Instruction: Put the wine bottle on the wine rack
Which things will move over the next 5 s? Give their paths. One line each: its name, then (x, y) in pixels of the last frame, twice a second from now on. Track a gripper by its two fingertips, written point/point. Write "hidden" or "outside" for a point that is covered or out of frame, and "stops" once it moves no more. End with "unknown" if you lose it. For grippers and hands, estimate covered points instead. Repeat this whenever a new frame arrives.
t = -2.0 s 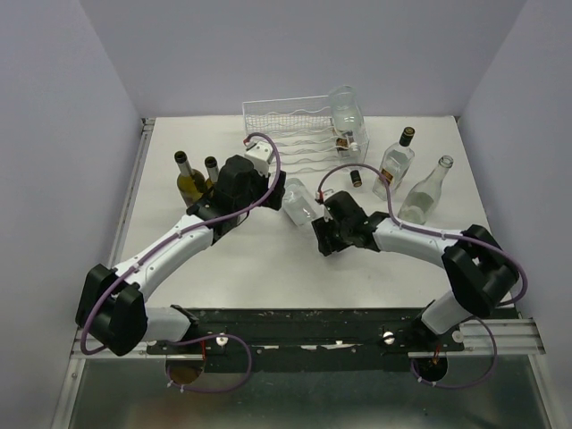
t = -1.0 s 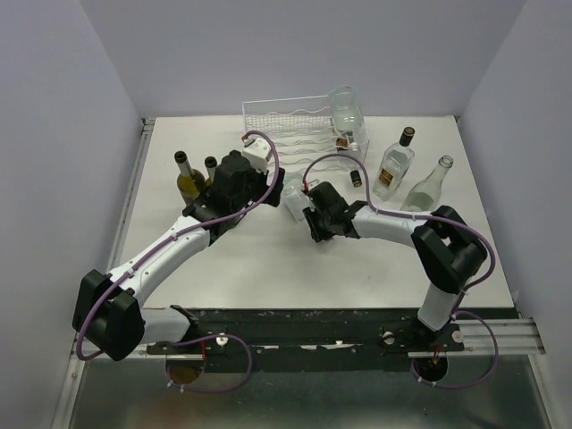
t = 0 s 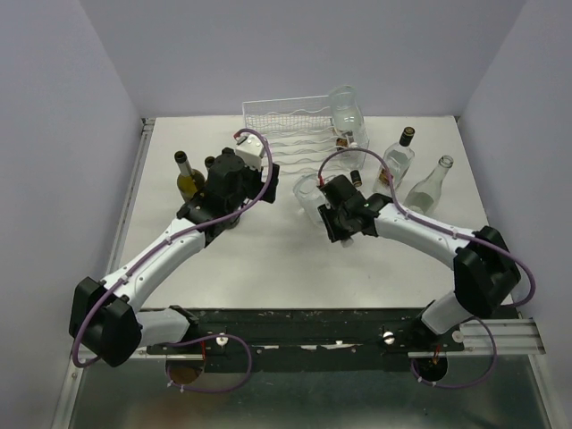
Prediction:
clear bottle with silver cap: (316, 205) (310, 137) (311, 114) (315, 118) stops
robot's left gripper: (247, 168)/(276, 179) (238, 155)/(270, 165) (233, 145)/(266, 155) (232, 148)/(265, 158) (231, 147)/(264, 157) (230, 147)/(263, 156) (230, 146)/(263, 156) (222, 128)/(258, 138) (231, 126)/(265, 140) (245, 135)/(276, 152) (247, 137)/(277, 154)
robot's right gripper: (330, 235)/(340, 230) (319, 173)/(330, 170) (320, 148)/(330, 146) (317, 151)/(327, 150) (318, 151)/(328, 150) (312, 144)/(334, 141) (315, 123)/(341, 122) (349, 107)/(382, 104) (426, 130)/(469, 135) (430, 166)/(462, 177) (429, 166)/(452, 174)

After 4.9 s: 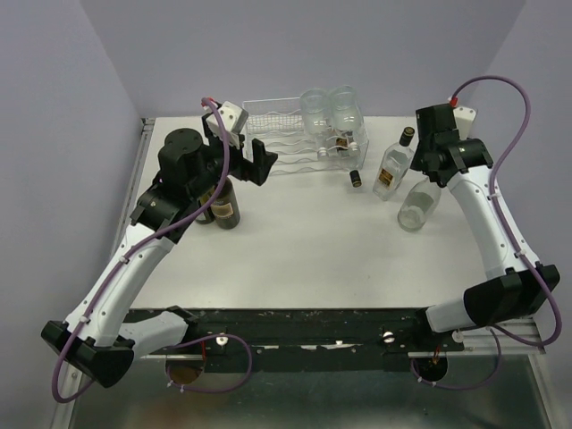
clear wine bottle with dark label: (424, 195) (424, 198) (393, 204) (357, 195) (322, 187) (304, 181) (298, 180) (294, 179) (287, 181) (305, 192) (325, 199)
robot's left gripper: (246, 137)/(277, 154) (250, 137)/(280, 155) (266, 143)/(292, 161) (286, 168)/(305, 188) (296, 177)/(310, 199) (291, 174)/(306, 198) (289, 172)/(303, 198) (291, 178)/(304, 203) (274, 177)/(290, 202) (285, 186)/(291, 218) (314, 175)/(308, 204)
robot's right gripper: (428, 166)/(453, 174) (434, 166)/(445, 170) (406, 169)/(418, 172) (353, 156)/(363, 159) (335, 144)/(344, 146) (329, 140)/(337, 142) (322, 136)/(329, 137) (317, 133)/(323, 133) (322, 137)/(343, 138) (346, 154)/(372, 151) (341, 215)/(364, 214)

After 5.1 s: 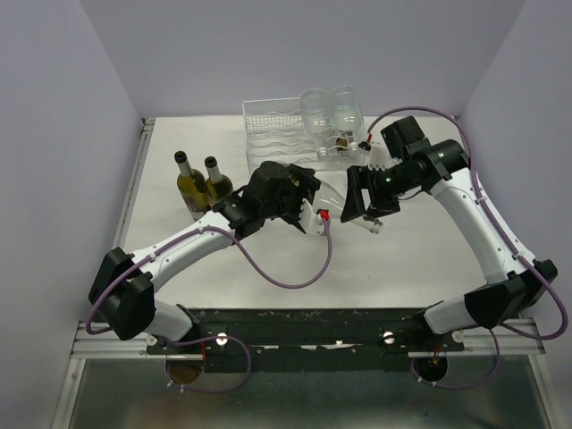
clear wine bottle with dark label: (329, 200) (330, 202) (326, 203) (326, 200) (325, 196) (321, 201) (320, 210) (325, 215) (331, 213) (339, 214) (340, 203)
robot's left gripper: (315, 173)/(308, 202) (318, 172)/(309, 200) (314, 176)/(307, 205) (312, 176)/(307, 206) (313, 171)/(308, 202) (311, 176)/(305, 207) (303, 187)/(297, 218) (304, 201)/(298, 234) (305, 196)/(301, 232) (291, 158)/(306, 195) (259, 114)/(292, 143)
robot's right gripper: (342, 220)/(364, 219) (336, 223)/(356, 221) (334, 225)/(347, 222) (335, 221)/(347, 218) (336, 216)/(349, 213) (334, 220)/(347, 217) (330, 226)/(342, 222) (337, 238)/(347, 233) (350, 235)/(361, 230) (355, 249)/(367, 246) (347, 231)/(359, 229)

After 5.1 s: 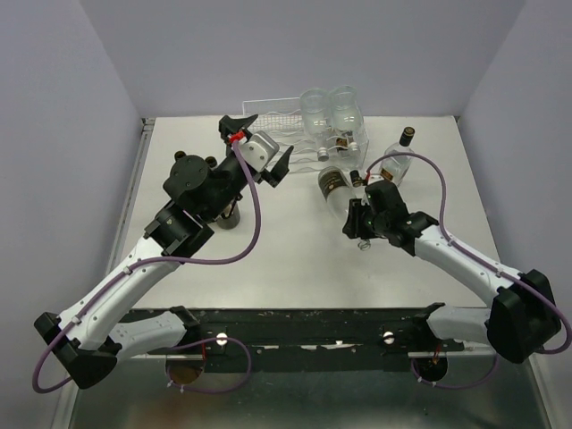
clear wine bottle with dark label: (341, 200) (334, 191) (331, 185) (324, 175) (322, 167) (319, 154) (317, 147) stops
robot's right gripper: (345, 228)/(357, 227) (337, 221)/(349, 220) (332, 214)/(344, 213) (327, 205)/(338, 204) (323, 198)/(334, 197) (317, 181)/(328, 182) (312, 172)/(322, 174) (305, 167)/(325, 173) (314, 180)/(334, 187) (315, 186)/(322, 189) (312, 182)/(321, 186)

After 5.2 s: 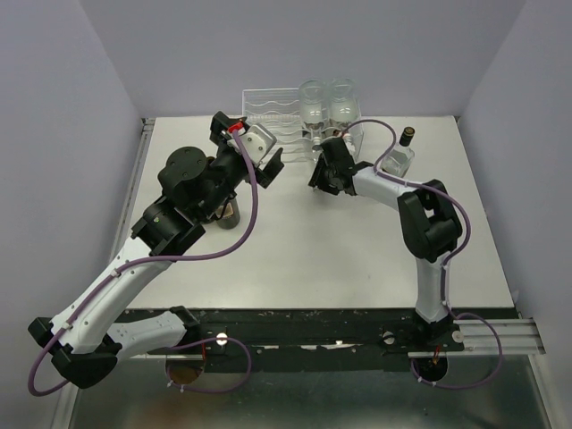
robot's left gripper: (247, 119)/(281, 147) (247, 119)/(280, 147) (245, 119)/(279, 148) (245, 120)/(279, 148) (246, 121)/(280, 149) (253, 122)/(286, 148) (243, 100)/(276, 108) (232, 110)/(261, 109) (233, 127)/(253, 126) (235, 131)/(247, 131) (241, 134)/(241, 134)
robot's right gripper: (311, 184)/(323, 189) (312, 191)/(320, 194) (308, 183)/(315, 187) (308, 179)/(322, 187) (315, 167)/(333, 176) (321, 150)/(342, 156) (356, 134)/(367, 137) (360, 129)/(370, 131) (357, 132)/(368, 134) (355, 136)/(366, 137) (354, 138)/(365, 140)

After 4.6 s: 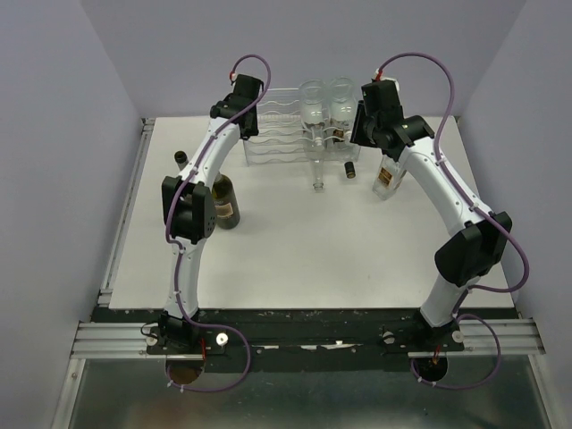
clear bottle with silver cap: (314, 110) (314, 110) (313, 112) (310, 116) (306, 124) stops
clear wine bottle with dark label: (316, 143) (316, 143) (315, 146) (313, 151) (308, 161) stops
white wire wine rack: (301, 126) (301, 126) (300, 129) (298, 135) (293, 144) stops
clear wide glass bottle: (342, 106) (342, 106) (341, 107) (339, 111) (334, 118) stops
black-capped bottle with gold label: (342, 140) (342, 140) (341, 141) (340, 144) (335, 152) (335, 152) (335, 152) (335, 152) (335, 152) (335, 152) hidden
dark wine bottle with brown label: (222, 197) (222, 197) (222, 197) (222, 197) (222, 197) (222, 197) (222, 197) (222, 197) (222, 197) (220, 202) (241, 192)
robot's left gripper: (235, 132)/(246, 132) (241, 134)/(241, 134) (242, 139)/(242, 139) (243, 151)/(243, 151) (239, 162)/(239, 162) (228, 135)/(250, 139) (174, 105)/(212, 105) (139, 119)/(182, 114) (141, 125)/(184, 120) (142, 124)/(185, 120) (160, 120)/(203, 123)
robot's right gripper: (355, 136)/(366, 138) (354, 137)/(365, 139) (353, 137)/(364, 140) (354, 138)/(365, 141) (348, 139)/(366, 143) (328, 134)/(349, 135) (264, 156)/(285, 142) (210, 176)/(227, 154) (201, 171)/(215, 156) (205, 172)/(210, 167) (226, 168)/(231, 162)

